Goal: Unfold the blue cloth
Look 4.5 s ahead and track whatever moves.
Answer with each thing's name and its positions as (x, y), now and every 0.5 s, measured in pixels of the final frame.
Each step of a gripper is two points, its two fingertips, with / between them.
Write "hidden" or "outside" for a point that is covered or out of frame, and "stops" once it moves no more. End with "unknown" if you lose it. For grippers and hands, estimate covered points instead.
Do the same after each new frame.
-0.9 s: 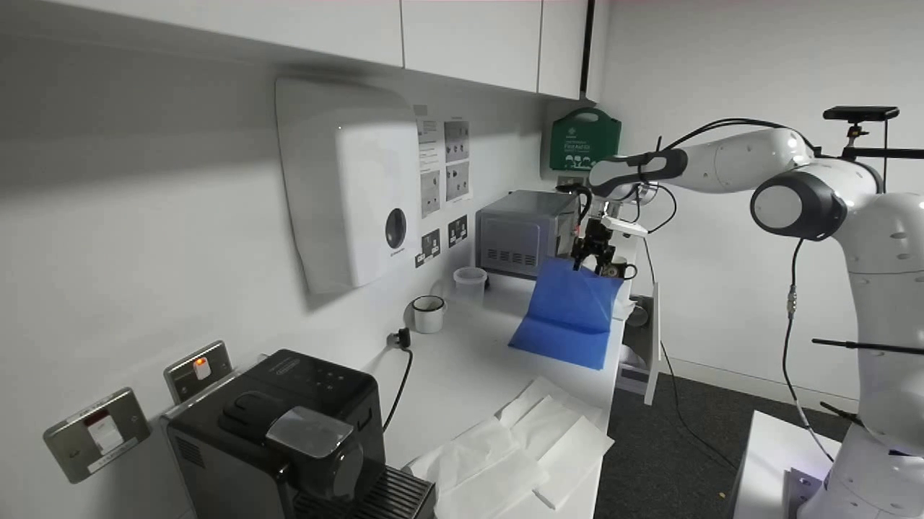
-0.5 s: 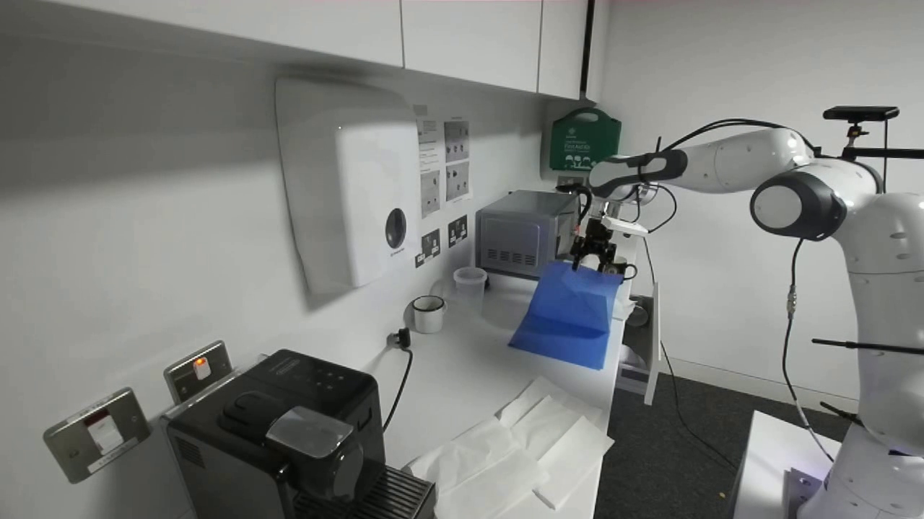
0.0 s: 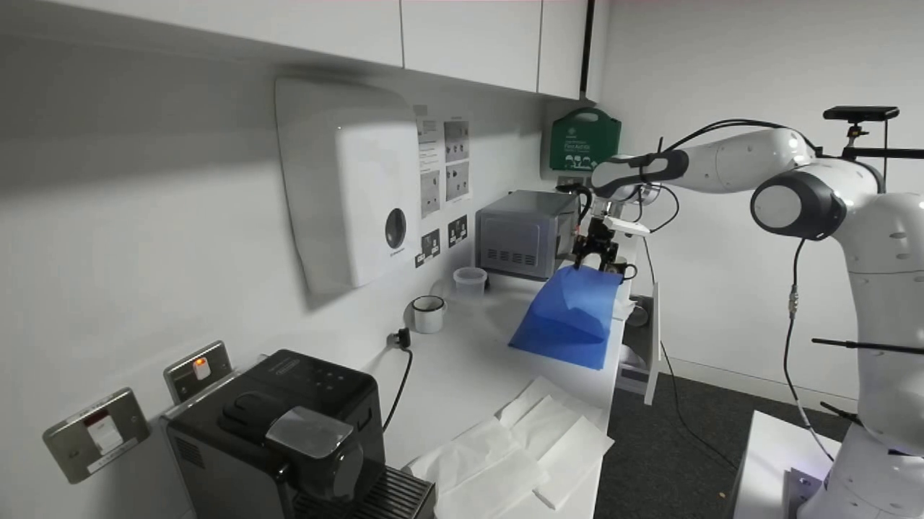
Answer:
gripper: (601, 274)/(578, 271) (601, 277)/(590, 277) (618, 282)/(608, 287) (623, 279)/(600, 290) (627, 270)/(603, 281) (637, 264)/(611, 274) (640, 264)/(614, 274) (641, 261)/(615, 271) (636, 251)/(609, 259) (629, 254)/(603, 261)

